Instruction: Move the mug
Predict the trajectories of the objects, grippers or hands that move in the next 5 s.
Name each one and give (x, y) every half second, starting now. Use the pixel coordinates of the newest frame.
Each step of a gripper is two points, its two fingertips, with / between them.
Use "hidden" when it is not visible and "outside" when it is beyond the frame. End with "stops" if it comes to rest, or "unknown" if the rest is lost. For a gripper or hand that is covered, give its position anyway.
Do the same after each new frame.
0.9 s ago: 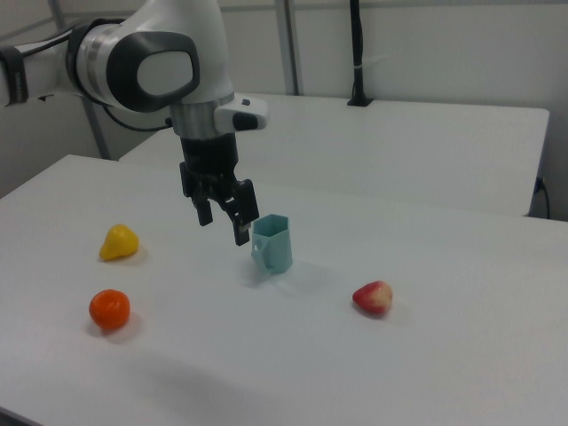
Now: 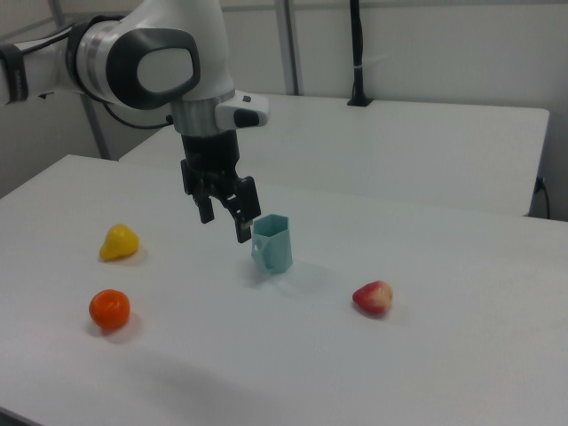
teal mug: (272, 244) (272, 244) (272, 244) (272, 244) (272, 244) (272, 244) (275, 244) (277, 244) (268, 244) (256, 243) (244, 249)
gripper: (246, 239)/(212, 223) (265, 235)/(231, 218) (280, 251)/(245, 236) (285, 262)/(251, 249) (280, 272)/(248, 259) (281, 271)/(254, 259) (273, 271)/(260, 265) (271, 270)/(263, 266) (272, 262)/(264, 259) (259, 257)/(251, 253) (232, 279)/(224, 274)

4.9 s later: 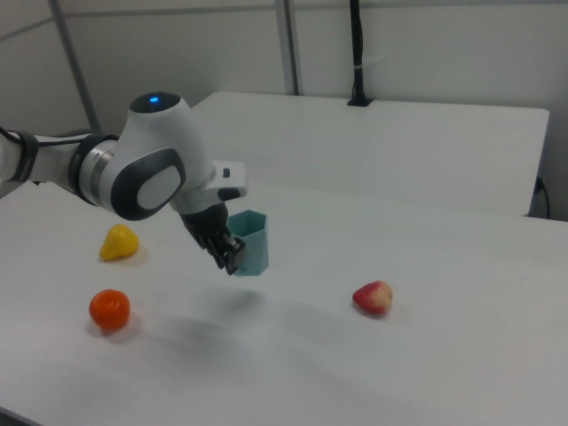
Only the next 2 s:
teal mug: (246, 243) (234, 274) (228, 285) (224, 291) (222, 295)
gripper: (236, 272)/(227, 267) (221, 304)/(213, 299) (214, 317)/(205, 312) (216, 321)/(200, 311) (223, 309)/(193, 289)

